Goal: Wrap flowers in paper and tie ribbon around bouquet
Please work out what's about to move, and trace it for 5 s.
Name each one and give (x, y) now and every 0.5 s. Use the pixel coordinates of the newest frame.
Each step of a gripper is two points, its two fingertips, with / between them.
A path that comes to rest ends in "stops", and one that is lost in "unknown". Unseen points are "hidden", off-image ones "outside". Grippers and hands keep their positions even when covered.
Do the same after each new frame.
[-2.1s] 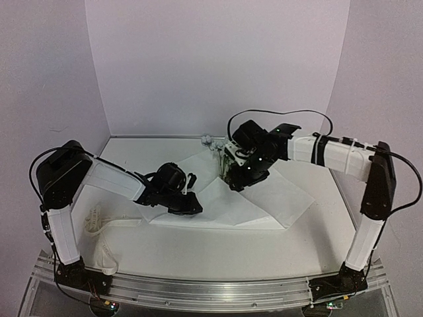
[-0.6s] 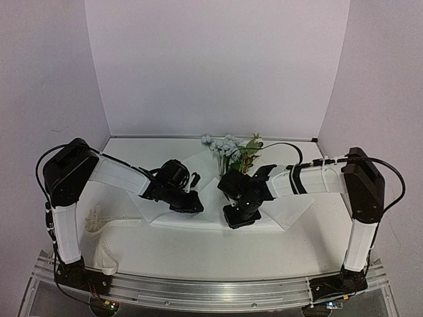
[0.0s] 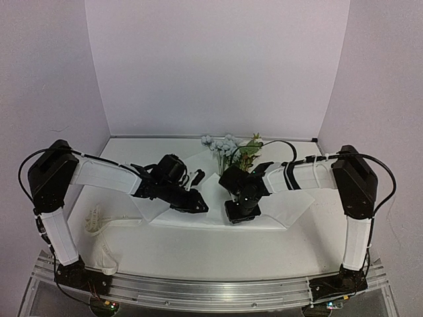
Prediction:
left gripper: (207, 212)/(208, 209) (204, 227)/(206, 224) (206, 224)/(207, 221) (206, 223)/(207, 221) (203, 223)/(204, 220) (188, 223)/(190, 220) (171, 221)/(173, 218) (164, 221)/(166, 218) (162, 221)/(164, 218) stops
right gripper: (231, 221)/(233, 223) (231, 219)/(233, 221) (229, 223)/(232, 225) (230, 228)/(233, 230) (237, 228)/(241, 230) (242, 228)/(246, 230) (244, 227)/(248, 229) (250, 227)/(253, 228) (261, 225)/(265, 228) (271, 220)/(276, 225) (272, 211)/(276, 217)

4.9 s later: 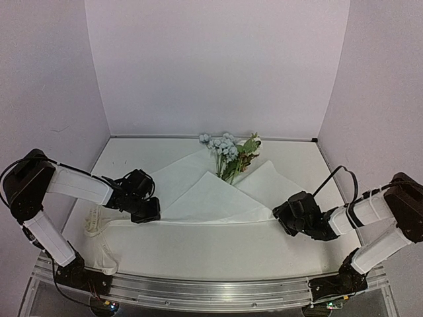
white wrapping paper: (215, 192) (215, 192) (216, 192) (217, 193) (218, 194) (219, 196) (220, 199) (221, 201) (222, 202) stops
artificial flower bouquet: (231, 157) (229, 157) (229, 157) (229, 158) (230, 158) (231, 159) (233, 161) (235, 163) (236, 164) (237, 166) (239, 167)
left gripper: (159, 220)/(161, 217) (158, 221)/(159, 218) (163, 218)/(164, 215) (168, 214)/(170, 212) (184, 213)/(186, 211) (232, 219)/(234, 217) (245, 228)/(247, 226) (245, 234)/(247, 231) (246, 237)/(249, 234) (248, 235)/(251, 233) (252, 227)/(254, 224)
right gripper: (272, 211)/(276, 217) (272, 208)/(276, 215) (273, 213)/(276, 219) (274, 218)/(277, 223) (276, 222)/(277, 227) (279, 224)/(280, 228) (282, 225)/(284, 229) (285, 226)/(285, 230) (287, 223)/(287, 228) (288, 221)/(289, 227) (288, 223)/(291, 229)

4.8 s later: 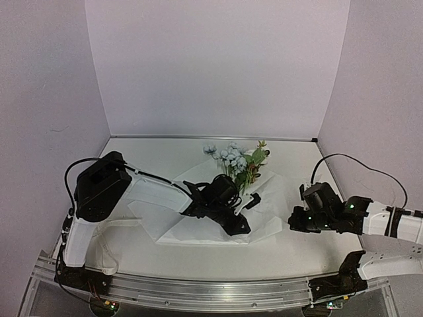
white wrapping paper: (222, 205) (223, 206) (223, 207) (224, 210) (225, 212) (225, 213) (225, 213) (226, 212) (223, 210) (215, 212) (210, 213)
left gripper: (249, 233)/(251, 230) (257, 217)/(259, 214) (260, 209)/(262, 207) (259, 204)/(261, 201) (225, 215)/(227, 212) (201, 234)/(203, 231) (194, 244)/(196, 241) (194, 236)/(196, 233) (195, 228)/(197, 226) stops
right gripper: (288, 223)/(290, 228) (289, 224)/(292, 230) (289, 224)/(293, 230) (295, 226)/(296, 231) (300, 228)/(301, 232) (301, 228)/(302, 232) (300, 228)/(301, 232) (298, 228)/(299, 232) (286, 224)/(288, 228) (259, 222)/(261, 225) (238, 222)/(239, 226)

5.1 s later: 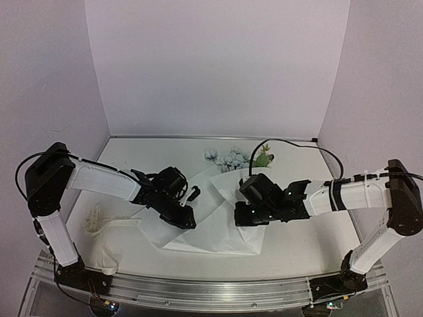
left gripper: (194, 228)/(196, 226) (187, 195)/(201, 192) (206, 197)/(218, 192) (208, 194)/(218, 188) (208, 193)/(218, 185) (208, 192)/(216, 185) (212, 189)/(215, 186) (212, 189)/(214, 187) (211, 189)/(212, 187) (209, 189)/(211, 187) (201, 190)/(211, 187)
right gripper: (235, 223)/(237, 226) (232, 221)/(233, 225) (233, 222)/(236, 227) (231, 221)/(234, 226) (228, 221)/(230, 224) (227, 219)/(229, 222) (225, 218)/(227, 221) (230, 219)/(244, 227) (241, 233)/(253, 241) (245, 246)/(255, 253) (243, 249)/(253, 257)

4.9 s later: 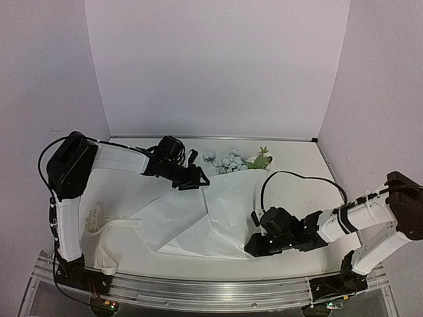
left gripper: (199, 188)/(210, 184) (211, 209)/(218, 207) (213, 224)/(219, 221) (212, 226)/(217, 224) (211, 229)/(215, 226) (210, 230)/(212, 227) (214, 226)/(216, 223) (220, 229)/(222, 227) stops
right gripper: (244, 249)/(254, 256) (239, 250)/(247, 259) (239, 250)/(247, 259) (238, 247)/(244, 254) (238, 245)/(241, 249) (236, 242)/(238, 246) (234, 242)/(236, 246) (233, 242)/(235, 245) (237, 237)/(240, 241) (243, 223)/(247, 227) (250, 206)/(253, 210)

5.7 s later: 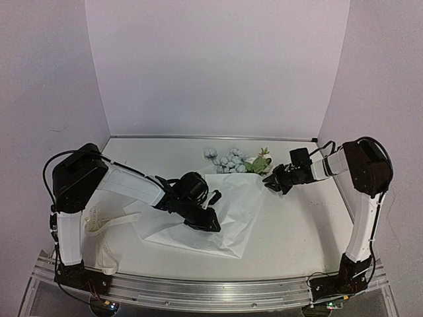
left gripper: (219, 232)/(221, 229) (218, 230)/(220, 228) (217, 222)/(219, 220) (188, 225)/(195, 222) (183, 231)/(192, 227) (191, 241)/(199, 237) (186, 248)/(193, 244) (174, 248)/(181, 244) (151, 246)/(156, 241) (138, 244)/(142, 238) (143, 246)/(147, 239)
right gripper: (262, 180)/(265, 185) (270, 171)/(273, 177) (250, 203)/(254, 208) (229, 228)/(232, 231) (223, 237)/(225, 240) (224, 242)/(226, 245) stops

